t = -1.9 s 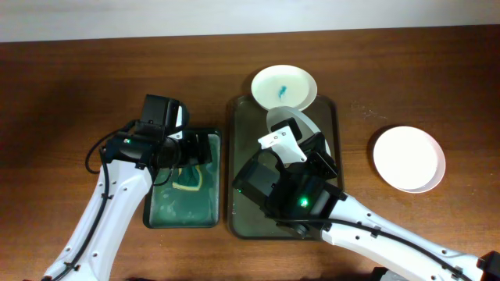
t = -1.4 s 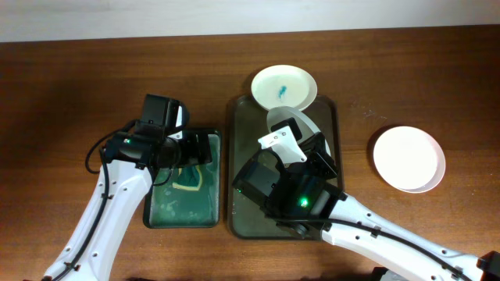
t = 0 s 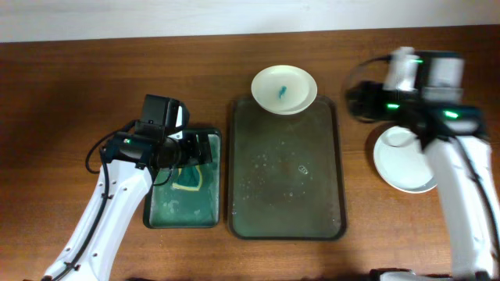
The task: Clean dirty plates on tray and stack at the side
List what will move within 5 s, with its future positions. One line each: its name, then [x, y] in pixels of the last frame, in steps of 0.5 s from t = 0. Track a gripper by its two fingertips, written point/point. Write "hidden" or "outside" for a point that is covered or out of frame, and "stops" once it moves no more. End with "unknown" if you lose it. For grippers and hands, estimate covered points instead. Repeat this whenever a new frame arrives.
white plate: [284, 89] [284, 89] [283, 92] [287, 127] [291, 165] [284, 165] stops
green and yellow sponge: [187, 176] [187, 176] [187, 176] [187, 176] [187, 176] [188, 176] [189, 177] [190, 179] [192, 183] [227, 139] [278, 162]
robot's left gripper: [170, 154]/[208, 147] [171, 154]/[208, 147] [170, 154]/[208, 147] [171, 154]/[208, 148] [171, 154]/[208, 147] [184, 160]/[195, 158] [178, 176]/[198, 172] [183, 172]/[199, 169] [191, 177]/[191, 177] [220, 128]/[220, 128] [291, 165]/[291, 165]
robot's right gripper: [345, 95]/[373, 98] [308, 116]/[311, 117] [304, 98]/[319, 103] [317, 124]/[317, 125] [315, 171]/[323, 174] [321, 153]/[329, 154] [321, 153]/[330, 154] [325, 153]/[336, 155] [334, 154]/[344, 156] [318, 157]/[325, 158] [314, 162]/[314, 162]

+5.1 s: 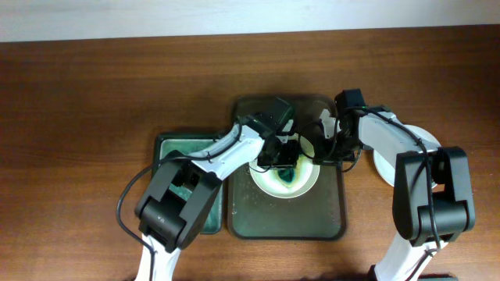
white plate: [284, 165] [284, 164] [284, 162] [284, 162] [293, 156] [301, 152] [295, 150] [296, 150] [296, 150] [308, 149] [370, 147]
green and yellow sponge: [288, 170] [288, 165] [278, 161] [233, 165] [192, 176] stops
robot's left gripper: [292, 166]/[292, 166] [257, 152]/[257, 152] [297, 169]/[297, 169] [236, 135]/[236, 135] [179, 170]/[205, 167] [167, 150]/[206, 141] stops
robot's right gripper: [314, 162]/[314, 162] [312, 163]/[312, 163] [314, 164]/[315, 164] [314, 165]/[315, 165] [327, 157]/[327, 157] [334, 151]/[334, 151] [319, 146]/[319, 146] [320, 145]/[320, 145] [320, 145]/[320, 145] [320, 145]/[320, 145] [362, 135]/[362, 135]

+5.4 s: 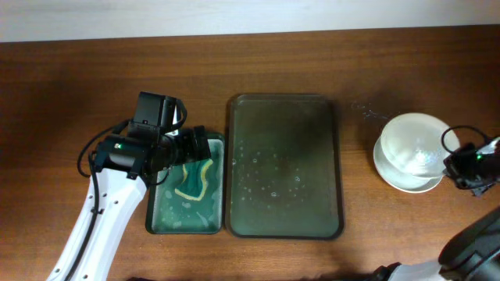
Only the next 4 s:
white plate: [419, 144] [408, 156] stops
robot's left gripper: [167, 150]/[206, 141] [167, 150]/[207, 141] [167, 150]/[207, 141] [168, 150]/[207, 141] [168, 150]/[207, 141] [121, 166]/[160, 156] [130, 181]/[166, 174] stops
robot's right gripper: [444, 171]/[444, 171] [362, 150]/[398, 152] [354, 174]/[401, 157] [334, 176]/[374, 163] stops

